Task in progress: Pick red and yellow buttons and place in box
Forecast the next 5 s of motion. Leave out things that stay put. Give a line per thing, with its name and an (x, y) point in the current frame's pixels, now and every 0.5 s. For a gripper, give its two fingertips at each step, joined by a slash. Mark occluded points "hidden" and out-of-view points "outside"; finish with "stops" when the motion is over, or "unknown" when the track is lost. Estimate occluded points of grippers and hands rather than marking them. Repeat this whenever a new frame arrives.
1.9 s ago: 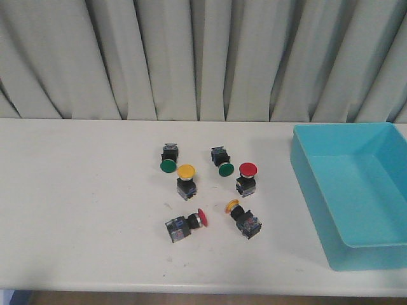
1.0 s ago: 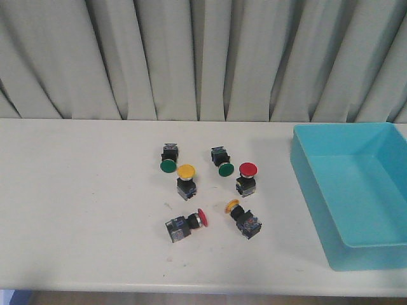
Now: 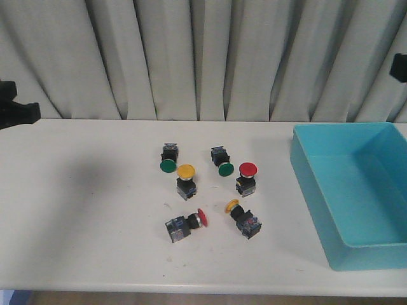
red mushroom push button: (247, 179) (247, 179) (247, 179) (247, 179) (247, 179) (247, 179) (247, 179) (245, 175) (233, 99) (253, 107) (265, 107)
robot's left gripper: (11, 92)/(11, 92) (9, 78)/(25, 80) (118, 66)/(156, 76) (179, 144)/(207, 155) (208, 139)/(235, 149) (239, 153)/(265, 161) (240, 167)/(264, 175) (245, 168)/(258, 173) (224, 70)/(242, 71) (244, 98)/(263, 94) (259, 100)/(278, 94)
robot's right gripper: outside (379, 71)/outside (368, 99)/outside (364, 99)/outside (348, 114)/(389, 112) (346, 117)/(387, 115) (346, 117)/(386, 115) (338, 122)/(377, 117) (266, 143)/(298, 121) (252, 142)/(283, 118) (254, 128)/(276, 112)

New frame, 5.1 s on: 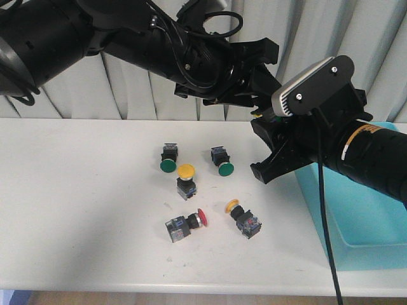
red mushroom push button: (266, 107) (268, 107) (295, 100) (354, 117) (347, 166) (334, 189) (331, 194) stops
robot's left gripper: (259, 100)/(278, 94) (269, 100)/(289, 101) (247, 91)/(278, 103) (153, 74)/(176, 91) (149, 83)/(149, 83) (145, 88)/(145, 88) (159, 66)/(163, 69) (177, 106)/(204, 119) (188, 147)/(214, 154) (179, 163)/(204, 170) (177, 172)/(200, 178)
robot's right gripper: (256, 125)/(273, 112) (256, 127)/(274, 113) (280, 119)/(299, 109) (356, 135)/(376, 134) (332, 182)/(348, 182) (324, 191)/(344, 191) (332, 156)/(362, 155) (329, 113)/(366, 107) (304, 129)/(339, 121) stops

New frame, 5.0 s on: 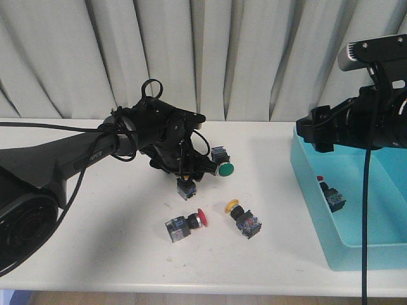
yellow mushroom push button: (186, 182) (188, 151) (190, 121) (194, 107) (197, 110) (198, 110) (254, 110) (378, 109) (385, 149) (367, 178) (363, 185)
robot's left gripper: (178, 172)/(199, 178) (181, 162)/(195, 166) (180, 95)/(198, 95) (185, 94)/(205, 92) (190, 98)/(210, 94) (195, 94)/(214, 93) (190, 88)/(221, 94) (72, 45)/(81, 50) (86, 103)/(86, 103) (89, 100)/(89, 100) (90, 100)/(90, 100)
robot's right gripper: (303, 127)/(338, 120) (287, 134)/(320, 121) (214, 163)/(240, 141) (189, 139)/(216, 115) (194, 124)/(207, 113) (194, 122)/(207, 111) (201, 126)/(214, 114) (371, 117)/(387, 116) (370, 170)/(385, 171) (357, 192)/(371, 193) (354, 175)/(380, 177)

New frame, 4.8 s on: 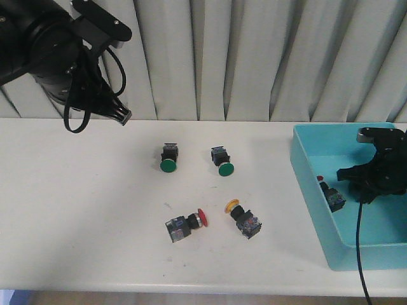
robot's left gripper: (89, 101)/(89, 101) (95, 94)/(95, 94) (108, 82)/(108, 82) (114, 80)/(114, 80) (109, 86)/(109, 86) (86, 75)/(86, 75) outside outside outside outside outside
robot's right gripper: (352, 190)/(372, 192) (355, 115)/(383, 113) (396, 27)/outside outside stops

